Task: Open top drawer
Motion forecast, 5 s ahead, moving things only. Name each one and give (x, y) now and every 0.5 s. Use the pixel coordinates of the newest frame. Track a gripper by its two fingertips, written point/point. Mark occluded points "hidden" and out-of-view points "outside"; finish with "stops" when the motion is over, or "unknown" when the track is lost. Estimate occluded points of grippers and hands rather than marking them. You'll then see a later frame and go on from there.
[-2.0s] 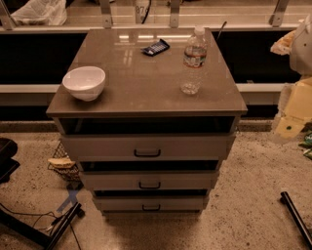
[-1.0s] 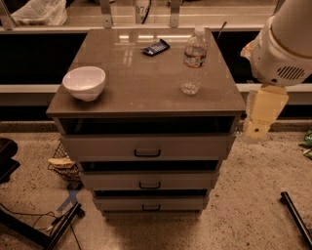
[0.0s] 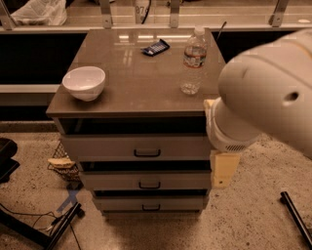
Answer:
gray top drawer: (148, 144) (148, 144) (148, 144) (148, 144) (148, 144) (148, 144) (148, 144) (148, 144) (148, 144) (148, 145) (147, 150)
robot gripper: (206, 103)/(218, 190) (196, 121)/(209, 204) (195, 124)/(207, 206) (180, 133)/(192, 209) (169, 137)/(182, 207) (161, 141)/(174, 206) (156, 146)/(168, 210) (151, 146)/(163, 206) (148, 143)/(159, 199) (151, 153)/(156, 184) (152, 164)/(154, 172)

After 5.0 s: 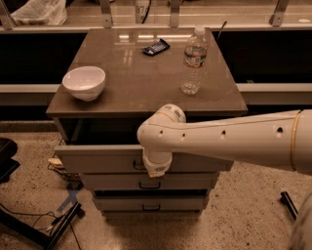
robot gripper: (152, 164)/(154, 172) (153, 167)/(154, 174) (154, 170)/(155, 177) (154, 172)/(156, 178) (154, 173)/(156, 179) (155, 174)/(156, 180) (155, 174)/(156, 181) (155, 174)/(156, 181) (155, 174)/(156, 181) (154, 171)/(157, 184) (155, 174)/(156, 181)

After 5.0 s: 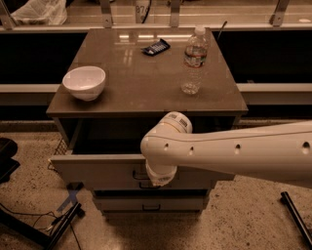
robot gripper: (155, 174)/(156, 181) (154, 175)/(156, 182) (154, 175)/(156, 182) (154, 175)/(156, 182) (155, 175)/(156, 181) (155, 174)/(157, 180) (157, 170)/(158, 177) (161, 151)/(162, 157) (165, 136)/(167, 142) (166, 139)/(167, 145) (167, 148)/(168, 154)

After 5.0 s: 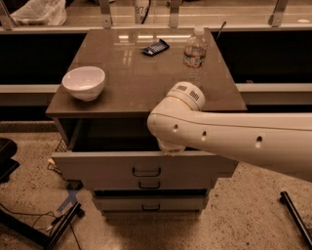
gray top drawer: (147, 153) (147, 153) (147, 153) (147, 153) (147, 153) (147, 157) (146, 168) (146, 168) (146, 168) (146, 170) (146, 176)
robot gripper: (167, 148)/(168, 154) (166, 147)/(168, 153) (164, 145)/(166, 151) (166, 147)/(167, 152) (167, 148)/(169, 154) (172, 155)/(174, 161) (185, 174)/(187, 180) (184, 166)/(186, 172) (182, 168)/(184, 174) (181, 175)/(183, 180) (183, 183)/(184, 187)

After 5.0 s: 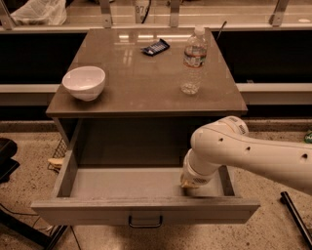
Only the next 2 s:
gray top drawer: (146, 176) (146, 179) (145, 187) stops
robot gripper: (183, 183)/(184, 187) (190, 194)/(192, 200) (194, 205)/(196, 211) (194, 200)/(196, 213) (195, 185)/(197, 217)

